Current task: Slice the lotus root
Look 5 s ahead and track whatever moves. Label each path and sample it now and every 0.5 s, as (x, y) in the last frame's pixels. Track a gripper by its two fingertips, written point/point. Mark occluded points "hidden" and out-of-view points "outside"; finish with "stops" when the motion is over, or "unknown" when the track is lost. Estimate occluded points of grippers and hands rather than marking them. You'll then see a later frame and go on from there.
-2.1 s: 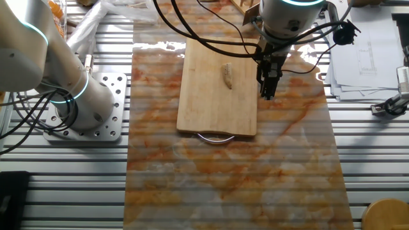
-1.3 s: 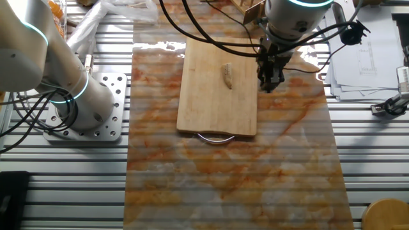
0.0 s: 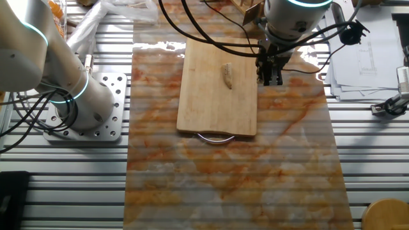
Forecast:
gripper: (260, 81)/(260, 81) (260, 80)/(260, 80) (261, 74)/(261, 74) (259, 61)/(259, 61) (262, 54)/(262, 54) (261, 53)/(261, 53) (262, 54)/(262, 54) (261, 54)/(261, 54) (261, 50)/(261, 50) (262, 23)/(264, 29) (263, 10)/(266, 18)

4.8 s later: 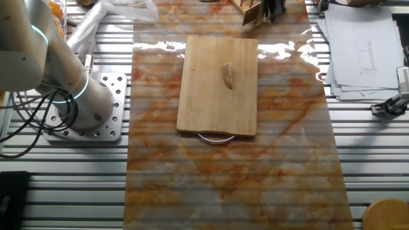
gripper: (262, 9)/(266, 19) (262, 11)/(265, 16) (262, 11)/(265, 16) (263, 8)/(266, 13) outside/(273, 0) outside/(271, 2) outside/(270, 2) outside/(270, 2) (266, 0)/(269, 4) (265, 3)/(268, 7) (263, 2)/(269, 11)

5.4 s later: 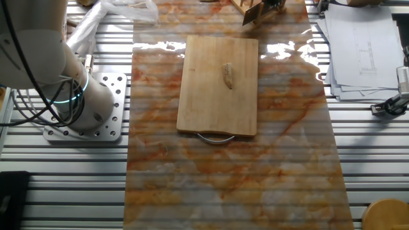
steel cleaver: (268, 6) (267, 6) (267, 5) (267, 5) (267, 5) (267, 5) (267, 5) (266, 5) (264, 3) (262, 1) (259, 0)
gripper: (263, 5)/(267, 11) (263, 8)/(266, 12) (263, 8)/(266, 12) (263, 8)/(266, 12) (262, 8)/(265, 12) (263, 8)/(266, 12) (262, 10)/(265, 14) (263, 10)/(265, 14) (264, 11)/(264, 11) (265, 7)/(265, 7) (265, 2)/(265, 3)

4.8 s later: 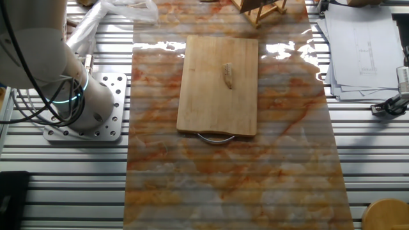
steel cleaver: (261, 1) (256, 0) (249, 0) (248, 0) (254, 3) (249, 18) (241, 32) (232, 38) (233, 39) (233, 41) (232, 44)
gripper: (265, 4)/(265, 4) outside outside outside (247, 15)/(247, 15) (239, 33)/(239, 34) (226, 44)/(226, 45) (223, 48)/(223, 48) stops

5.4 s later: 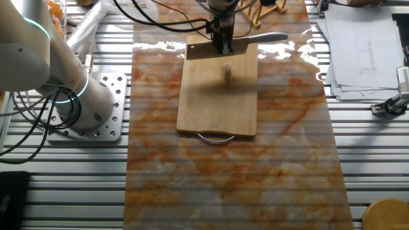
steel cleaver: (231, 47) (232, 51) (232, 53) (234, 54) (235, 55) stops
gripper: (220, 56)/(220, 56) (221, 59)/(221, 60) (222, 62)/(223, 62) (222, 62)/(222, 62) (224, 63)/(224, 63) stops

